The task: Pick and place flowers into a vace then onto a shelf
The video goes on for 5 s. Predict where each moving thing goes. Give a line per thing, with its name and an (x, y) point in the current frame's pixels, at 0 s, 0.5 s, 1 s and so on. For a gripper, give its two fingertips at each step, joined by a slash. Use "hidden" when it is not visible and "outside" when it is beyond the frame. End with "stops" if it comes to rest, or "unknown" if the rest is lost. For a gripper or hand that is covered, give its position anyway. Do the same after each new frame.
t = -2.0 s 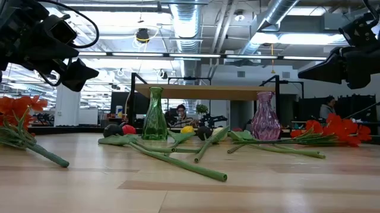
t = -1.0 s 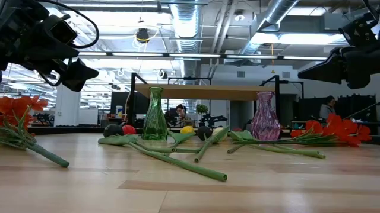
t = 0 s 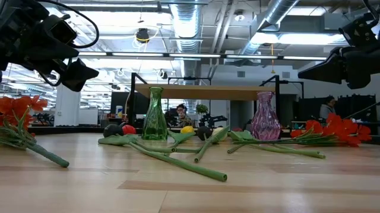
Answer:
robot's left gripper: (97, 74)/(79, 56) (97, 74)/(79, 56) (97, 74)/(79, 56) (97, 74)/(79, 56) (97, 74)/(79, 56) (97, 74)/(79, 56) (97, 74)/(79, 56) (97, 74)/(79, 56) (100, 75)/(83, 60) (101, 57)/(80, 40) (90, 19)/outside
robot's right gripper: (299, 76)/(299, 76) (299, 76)/(299, 76) (299, 76)/(299, 76) (299, 76)/(299, 76) (299, 76)/(299, 76) (299, 76)/(299, 76) (299, 76)/(299, 75) (298, 69)/(298, 70) (298, 64)/(297, 65) (301, 31)/(299, 34) (293, 17)/(290, 21)

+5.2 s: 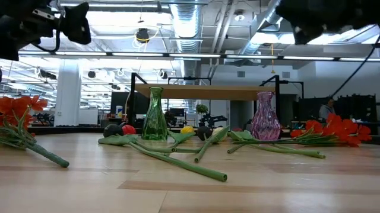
robot's left gripper: (88, 6)/outside (86, 8)/outside (88, 7)/outside (97, 16)/outside (100, 14)/outside (92, 12)/outside (68, 1)/outside (68, 35)/(21, 4) (71, 46)/(27, 18) stops
robot's right gripper: (278, 6)/(274, 10) (229, 10)/(228, 13) (176, 31)/(178, 34) (173, 33)/(175, 36) (147, 62)/(150, 64) (134, 64)/(141, 68) (134, 67)/(143, 73) (134, 81)/(141, 87) (135, 79)/(143, 84) (145, 69)/(151, 74) (144, 73)/(150, 78)

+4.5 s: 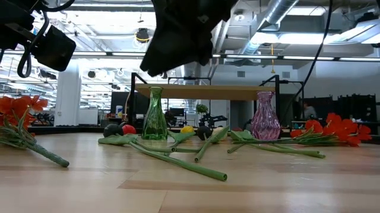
black tulip: (156, 153) (156, 153) (155, 153) (155, 153) (155, 152) (155, 151) (157, 148) (157, 145) (158, 130) (159, 114) (174, 72)
red tulip: (150, 144) (150, 144) (150, 144) (150, 144) (150, 144) (150, 144) (151, 144) (151, 142) (154, 135) (157, 129) (166, 132)
black tulip: (205, 143) (205, 143) (205, 143) (205, 143) (205, 143) (205, 143) (205, 143) (205, 141) (204, 132) (204, 123) (221, 130)
robot's right gripper: (145, 69)/(151, 74) (144, 73)/(150, 78) (119, 122)/(127, 123) (118, 135)/(126, 135) (114, 129)/(122, 129) (122, 125)/(130, 124) (122, 147)/(130, 145) (124, 149)/(128, 149) (120, 144)/(120, 144) (111, 107)/(111, 107) (134, 82)/(134, 82)

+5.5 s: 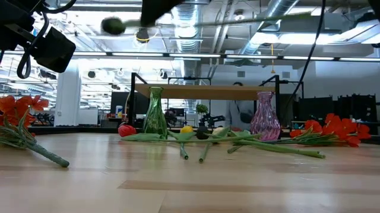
black tulip: (193, 23) hidden hidden hidden hidden hidden hidden (175, 1) (165, 8) (160, 20) (155, 29)
robot's left gripper: (70, 47)/(27, 19) (70, 48)/(27, 19) (68, 49)/(24, 20) (69, 51)/(27, 21) (70, 49)/(28, 18) (75, 50)/(38, 22) (82, 52)/(52, 28) (82, 53)/(53, 28) (99, 38)/(83, 21) (103, 44)/(90, 35) (103, 45)/(88, 35)
robot's right gripper: (148, 24)/(148, 24) outside outside outside outside outside outside outside outside (161, 3)/(161, 3) (158, 11)/(158, 11)

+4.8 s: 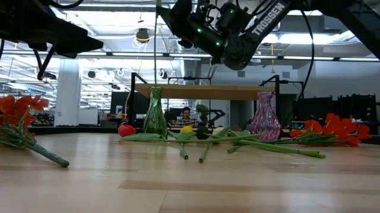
black tulip: (157, 27) (151, 33) (145, 58) (143, 63) stops
robot's left gripper: (103, 45)/(89, 35) (103, 45)/(88, 35) (102, 49)/(88, 37) (102, 48)/(88, 36) (99, 37)/(78, 23) (100, 32)/(79, 15) (100, 30)/(79, 13) (100, 29)/(79, 12) (100, 27)/(80, 9) stops
robot's right gripper: (159, 8)/(159, 8) (156, 9)/(157, 10) (148, 9)/(150, 17) outside outside (134, 60)/(135, 68) (148, 95)/(153, 97) (152, 99)/(156, 101) (150, 134)/(155, 134) (150, 133)/(155, 133) (145, 150)/(151, 149)

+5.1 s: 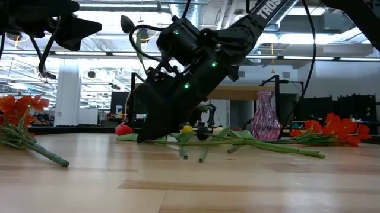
red tulip: (174, 139) (167, 138) (162, 121) (164, 71) (167, 37) (185, 8) (203, 0) (173, 1) (163, 9) (159, 21) (159, 24)
robot's left gripper: (101, 27)/(80, 9) (101, 27)/(80, 9) (100, 27)/(80, 10) (100, 27)/(79, 8) (97, 20)/outside (97, 21)/(71, 0) (97, 21)/(71, 0) (97, 23)/(71, 3) (97, 25)/(71, 6) (97, 28)/(71, 10) (97, 28)/(71, 10)
robot's right gripper: (144, 151)/(150, 151) (147, 150)/(149, 150) (146, 132)/(146, 132) (139, 69)/(139, 69) (146, 33)/(146, 33) outside outside outside outside (161, 9)/(161, 10) (160, 11)/(160, 11)

